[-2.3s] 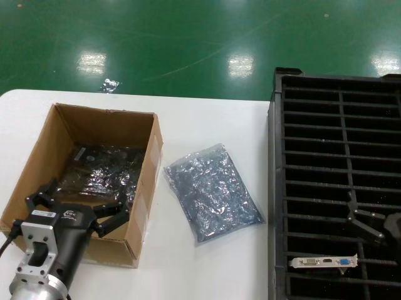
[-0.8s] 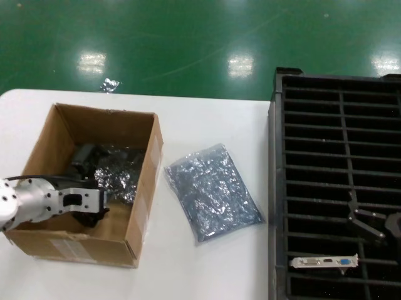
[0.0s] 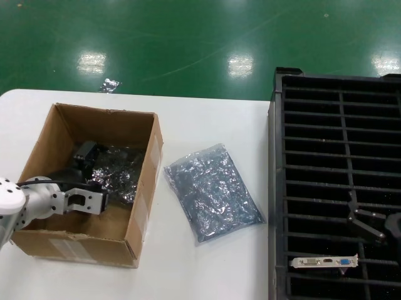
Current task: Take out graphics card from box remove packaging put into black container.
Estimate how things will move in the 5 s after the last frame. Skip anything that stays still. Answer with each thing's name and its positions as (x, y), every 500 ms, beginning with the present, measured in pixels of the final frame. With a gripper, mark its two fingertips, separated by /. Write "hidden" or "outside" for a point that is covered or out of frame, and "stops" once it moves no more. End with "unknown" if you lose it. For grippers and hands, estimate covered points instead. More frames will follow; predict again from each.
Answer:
graphics card: (105, 172) (107, 171) (108, 171) (108, 169) (107, 164) (103, 145) (106, 130) (129, 152) (131, 153) stops
anti-static plastic bag: (102, 173) (103, 172) (105, 171) (105, 168) (105, 163) (101, 144) (106, 129) (131, 152) (133, 153) stops
robot's left gripper: (104, 150)/(100, 196) (101, 155)/(98, 190) (97, 168)/(96, 184) (90, 166)/(89, 171) (85, 153)/(84, 156) (75, 124)/(75, 128) (74, 107)/(75, 111) (109, 133)/(110, 136) stops
robot's right gripper: (352, 194)/outside (352, 194)/outside (352, 194)/outside (352, 194)/outside (352, 194)/outside (352, 194)/outside (352, 194)/outside (352, 194)/outside (335, 176)/outside (289, 155)/(352, 147) (265, 159)/(308, 150)

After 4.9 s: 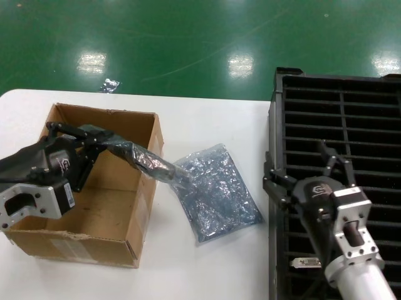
robot's right gripper: (271, 157)/(321, 147) (251, 168)/(274, 162) (198, 181)/(206, 176) (169, 175)/(171, 173) (163, 171)/(166, 169) (171, 159)/(174, 156) (173, 159)/(176, 157) (159, 163)/(161, 160) (153, 175)/(159, 168) (147, 171)/(158, 159) (148, 164)/(155, 157)

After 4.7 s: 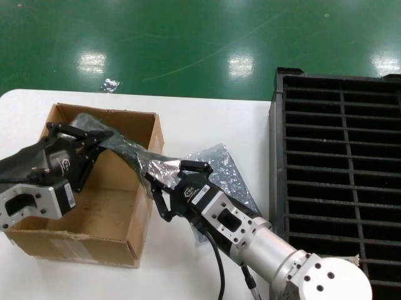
graphics card: (127, 152) (130, 153) (180, 161) (224, 149) (268, 137) (300, 131) (297, 144) (308, 163) (322, 186) (338, 212) (351, 233)
anti-static plastic bag: (127, 152) (130, 151) (141, 134) (143, 135) stops
robot's right gripper: (146, 167)/(155, 158) (154, 164)/(160, 158) (193, 169)/(199, 162) (292, 178)/(300, 172) (331, 152)/(339, 148) (315, 151)/(323, 147) (322, 144)/(327, 136) (335, 174)/(338, 165) (334, 177)/(337, 168) (360, 214)/(361, 204) (380, 230)/(379, 221)

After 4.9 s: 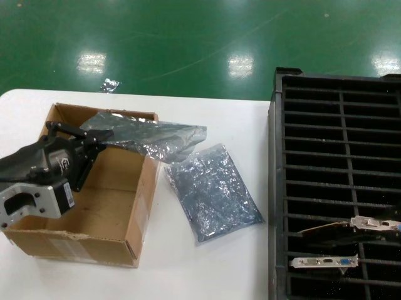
graphics card: (351, 233) (351, 233) (352, 234) (353, 236) (352, 237) (349, 238) (349, 236) (347, 237) (343, 241) (339, 242) (334, 243)
robot's right gripper: (379, 232)/(379, 223) (376, 230)/(375, 221) (375, 229)/(373, 220) (379, 232)/(377, 223) (378, 236)/(376, 227) (374, 235)/(371, 225) (375, 231)/(372, 221) (370, 234)/(367, 225) (364, 240)/(361, 231) (361, 243)/(356, 227) (360, 237)/(351, 202)

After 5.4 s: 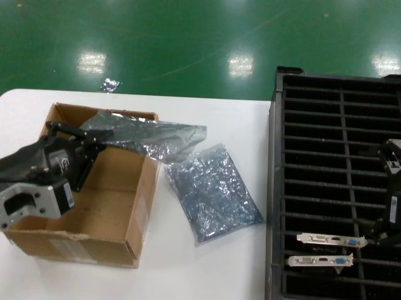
anti-static plastic bag: (145, 136) (145, 136) (189, 179) (220, 213) (204, 217) (197, 241) stops
robot's left gripper: (109, 133)/(110, 137) (110, 133)/(111, 137) (170, 157)/(172, 161) (201, 222)/(204, 223) (184, 182)/(193, 182) (80, 80)/(108, 95) (53, 59)/(106, 96) (74, 78)/(135, 117) (80, 101)/(145, 133) (74, 128)/(141, 151) (60, 166)/(127, 176)
robot's right gripper: (352, 213)/(358, 158) (338, 200)/(372, 139) (338, 201)/(374, 138) (338, 201)/(374, 138) (338, 201)/(374, 138) (338, 201)/(374, 138) (326, 195)/(367, 135) (314, 183)/(364, 130) (314, 174)/(374, 133) (325, 173)/(391, 146) (343, 184)/outside

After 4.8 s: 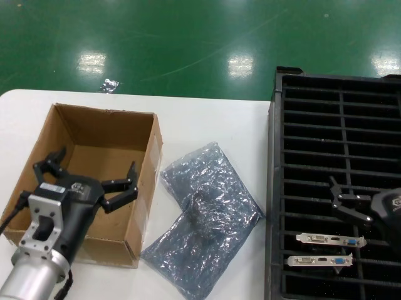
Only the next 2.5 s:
robot's left gripper: (66, 150)/(133, 165) (55, 181)/(122, 187) stops
robot's right gripper: (335, 178)/outside (349, 190)/outside stops

